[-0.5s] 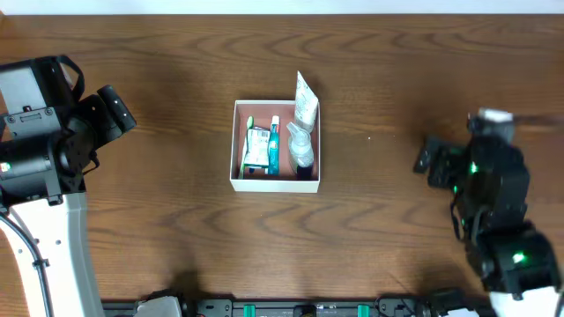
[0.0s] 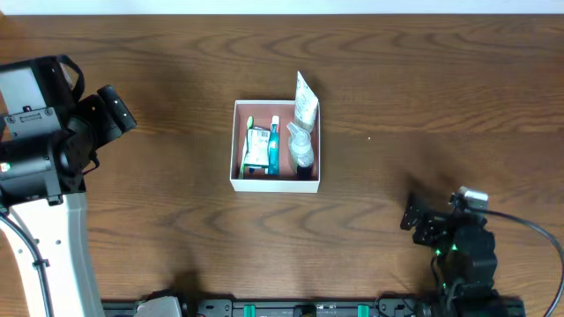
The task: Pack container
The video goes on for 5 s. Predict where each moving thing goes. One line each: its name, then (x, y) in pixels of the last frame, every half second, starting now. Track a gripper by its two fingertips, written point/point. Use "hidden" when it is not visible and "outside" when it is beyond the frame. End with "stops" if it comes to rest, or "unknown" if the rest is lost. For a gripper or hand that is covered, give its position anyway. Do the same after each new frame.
robot's left gripper: (60, 129)/(113, 103) (60, 129)/(113, 103) (60, 129)/(113, 103) (60, 137)/(115, 111) (94, 191)/(147, 170) (126, 220)/(173, 204) (140, 232)/(183, 218) stops

